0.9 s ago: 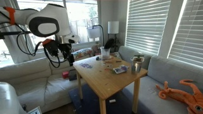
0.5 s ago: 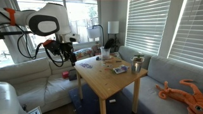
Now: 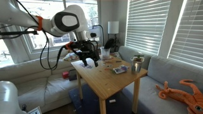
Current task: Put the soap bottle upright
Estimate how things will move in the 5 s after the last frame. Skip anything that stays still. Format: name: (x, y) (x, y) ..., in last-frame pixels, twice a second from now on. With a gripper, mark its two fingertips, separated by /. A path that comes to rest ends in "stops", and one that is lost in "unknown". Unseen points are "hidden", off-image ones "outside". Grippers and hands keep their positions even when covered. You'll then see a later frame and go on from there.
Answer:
purple and white soap bottle: (120, 69) (120, 69) (120, 69) (120, 69) (120, 69) (120, 69) (120, 69) (122, 69) (120, 68) (109, 63) (102, 62)
gripper: (97, 66)/(87, 66) (106, 63)/(96, 66) (107, 60)/(98, 65) (112, 61)/(103, 65) (115, 66)/(107, 69) (116, 68)/(110, 71) (115, 69)/(110, 71) (114, 70)/(114, 70) (114, 67)/(114, 67) (105, 55)/(105, 55) (95, 49)/(95, 49)

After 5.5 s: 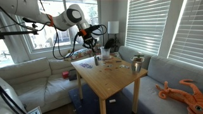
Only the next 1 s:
purple and white soap bottle: (96, 60) (97, 64) (97, 67)
gripper: (94, 52)/(94, 52) (96, 57)/(96, 58) (99, 53)/(94, 54)

